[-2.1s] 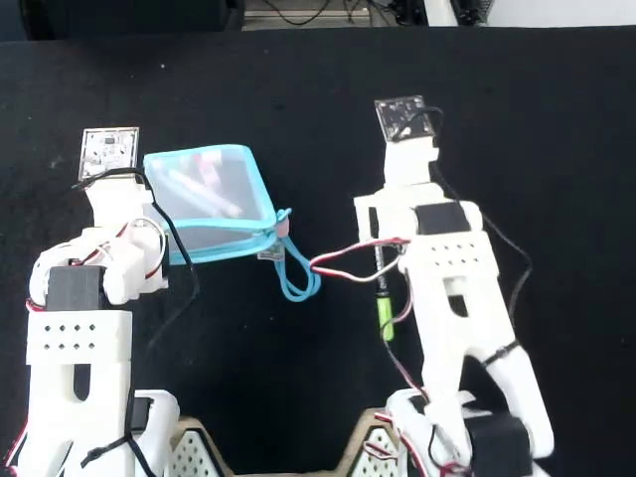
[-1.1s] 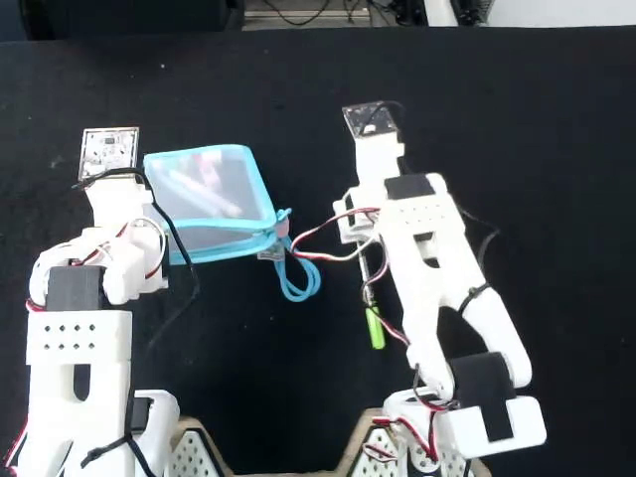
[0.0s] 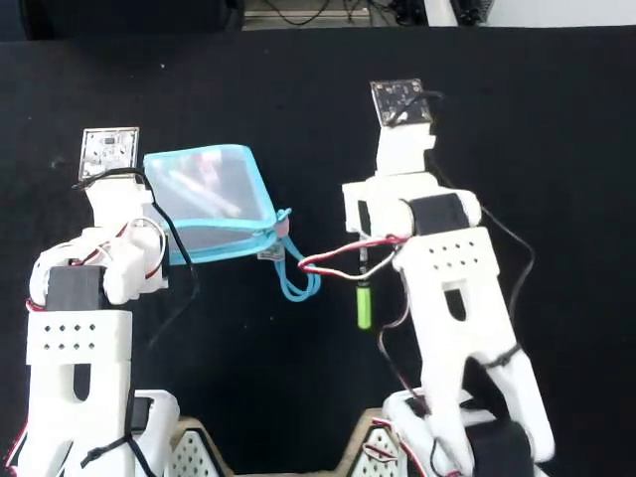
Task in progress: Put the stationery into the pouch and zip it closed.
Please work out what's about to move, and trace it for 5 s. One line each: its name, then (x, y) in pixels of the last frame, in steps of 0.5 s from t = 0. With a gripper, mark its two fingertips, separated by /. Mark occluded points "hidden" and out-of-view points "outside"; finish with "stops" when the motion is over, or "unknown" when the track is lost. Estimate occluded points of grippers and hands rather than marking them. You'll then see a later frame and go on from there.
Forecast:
black pen with green caps: (363, 261) (334, 244) (290, 263) (276, 237) (271, 233) (270, 238) (282, 239) (303, 231) (334, 232) (370, 240) (376, 261)
right gripper: (354, 212)/(370, 211) (323, 195)/(341, 189) (279, 229)/(299, 218) (278, 221)/(299, 208) (274, 218)/(296, 205) (274, 222)/(295, 209) (286, 222)/(307, 210) (303, 203)/(324, 193) (332, 195)/(351, 189) (368, 193)/(385, 192) (372, 210)/(387, 210)

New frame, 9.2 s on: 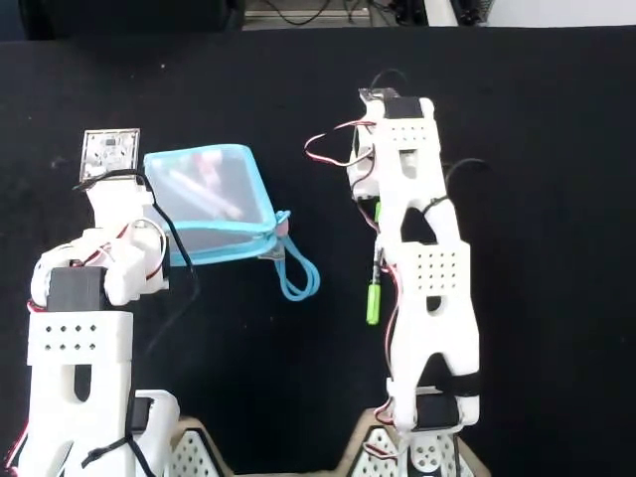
black pen with green caps: (377, 262) (381, 263) (385, 264) (379, 264) (333, 257) (287, 250) (246, 240) (227, 226) (225, 224) (225, 229) (211, 237)
right gripper: (373, 210)/(388, 210) (375, 207)/(390, 207) (378, 204)/(393, 204) (370, 202)/(386, 201) (323, 203)/(339, 198) (276, 205)/(292, 195) (234, 202)/(250, 189) (218, 192)/(233, 178) (217, 200)/(231, 187) (224, 223)/(237, 208) (221, 249)/(233, 232)

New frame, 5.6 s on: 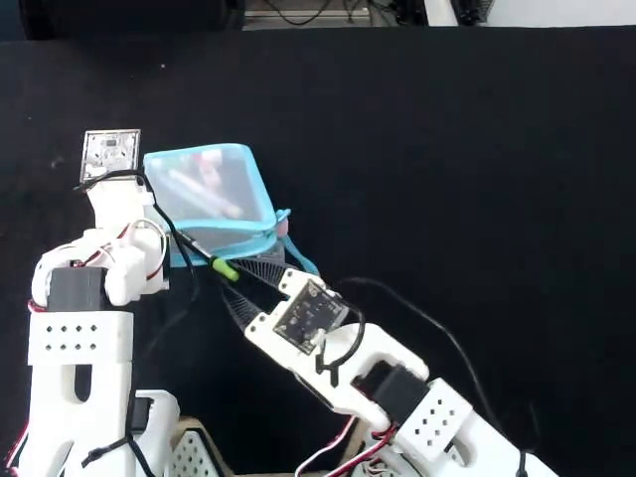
black pen with green caps: (195, 247) (193, 223) (192, 209) (183, 211) (176, 213) stops
translucent blue zipper pouch: (208, 207) (208, 207) (208, 207) (194, 210) (184, 212) stops
left gripper: (144, 237)/(152, 237) (145, 237)/(153, 237) (145, 237)/(153, 237) (130, 238)/(138, 237) (117, 239)/(125, 238) stops
right gripper: (219, 280)/(228, 261) (216, 273)/(233, 245) (232, 257)/(257, 224) (261, 247)/(286, 215) (256, 248)/(280, 220) (248, 251)/(271, 226) (248, 254)/(270, 231) (247, 254)/(265, 236) (247, 253)/(259, 240) (243, 260)/(254, 248) (236, 270)/(247, 254)

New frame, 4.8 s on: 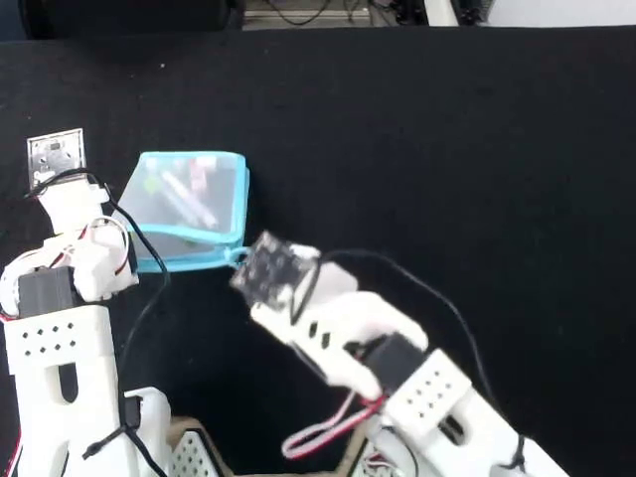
left gripper: (116, 240)/(124, 238) (116, 240)/(124, 238) (116, 240)/(124, 238) (116, 240)/(124, 238) (116, 240)/(124, 238) (116, 240)/(124, 238) (116, 240)/(124, 238) (116, 240)/(124, 238) (116, 240)/(124, 238) (119, 228)/(127, 227) (125, 215)/(133, 214)
right gripper: (238, 268)/(248, 254) (232, 272)/(245, 254) (225, 278)/(242, 254) (217, 290)/(240, 259) (216, 284)/(237, 257) (213, 285)/(237, 260) (216, 285)/(237, 260) (227, 270)/(236, 258) (234, 267)/(242, 253) (240, 249)/(249, 235) (246, 230)/(256, 217)

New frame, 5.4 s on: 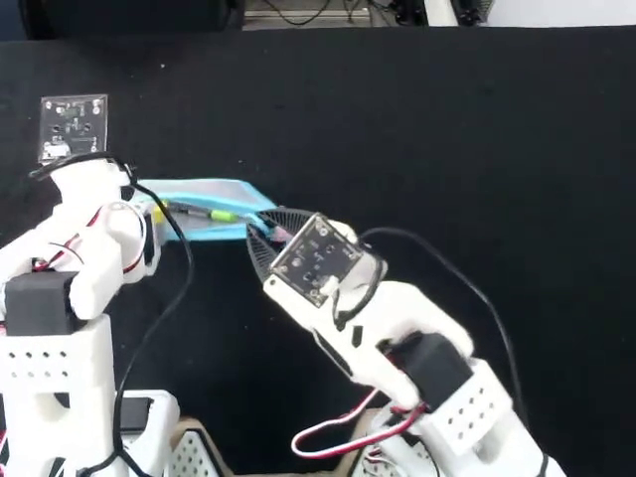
black pen with green caps: (198, 211) (177, 250) (174, 274) (171, 298) stops
translucent blue zipper pouch: (199, 210) (193, 253) (196, 270) (200, 286) stops
left gripper: (142, 214)/(150, 214) (134, 196)/(143, 195) (127, 240)/(140, 240) (121, 283)/(138, 286) (125, 306)/(144, 308) (123, 308)/(141, 308) (123, 308)/(141, 308) (123, 308)/(141, 308) (116, 308)/(135, 307) (113, 309)/(132, 308) (109, 312)/(129, 310)
right gripper: (247, 225)/(256, 213) (249, 221)/(257, 209) (255, 266)/(262, 253) (261, 312)/(267, 298) (263, 329)/(269, 315) (268, 347)/(272, 335) (276, 343)/(279, 331) (297, 325)/(299, 312) (324, 329)/(327, 316) (324, 350)/(324, 335) (314, 370)/(308, 350)

